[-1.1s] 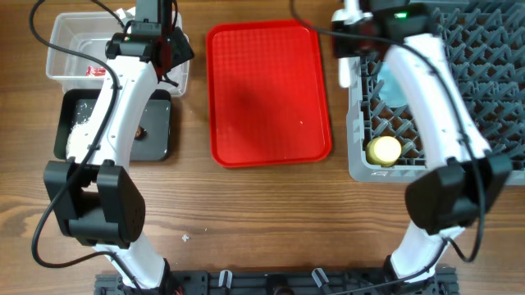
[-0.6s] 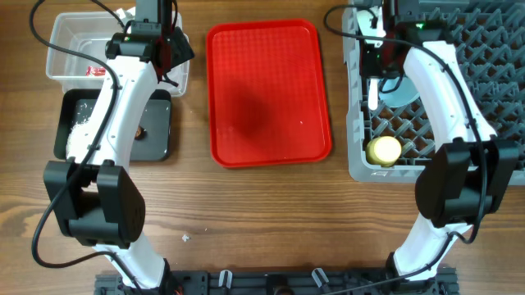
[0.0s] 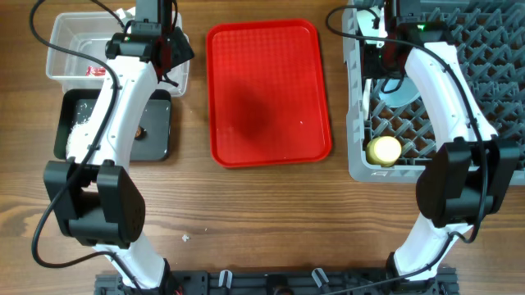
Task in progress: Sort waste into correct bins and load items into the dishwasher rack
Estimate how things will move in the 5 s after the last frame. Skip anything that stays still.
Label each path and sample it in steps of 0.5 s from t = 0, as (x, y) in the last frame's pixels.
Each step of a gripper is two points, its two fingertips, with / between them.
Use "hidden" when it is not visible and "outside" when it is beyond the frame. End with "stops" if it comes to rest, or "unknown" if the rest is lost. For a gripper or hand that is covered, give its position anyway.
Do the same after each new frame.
robot's left gripper: (139, 66)/(177, 49) (139, 66)/(177, 49) (139, 66)/(177, 49) (139, 66)/(177, 49) (138, 66)/(176, 49) (138, 66)/(176, 49) (138, 66)/(176, 49) (138, 66)/(176, 49) (138, 66)/(176, 49) (142, 65)/(180, 48) (134, 48)/(179, 37)
robot's right gripper: (370, 68)/(383, 69) (368, 62)/(397, 63) (424, 60)/(487, 66) (473, 77)/outside (411, 124)/(460, 130) (394, 142)/(439, 145) (389, 142)/(433, 142) (380, 148)/(422, 149) stops

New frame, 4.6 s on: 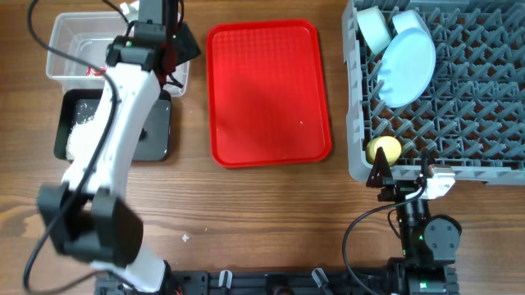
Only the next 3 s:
robot's left gripper: (144, 57)/(184, 39) (127, 73)/(170, 62) (133, 148)/(171, 140) (131, 160)/(169, 153) stops

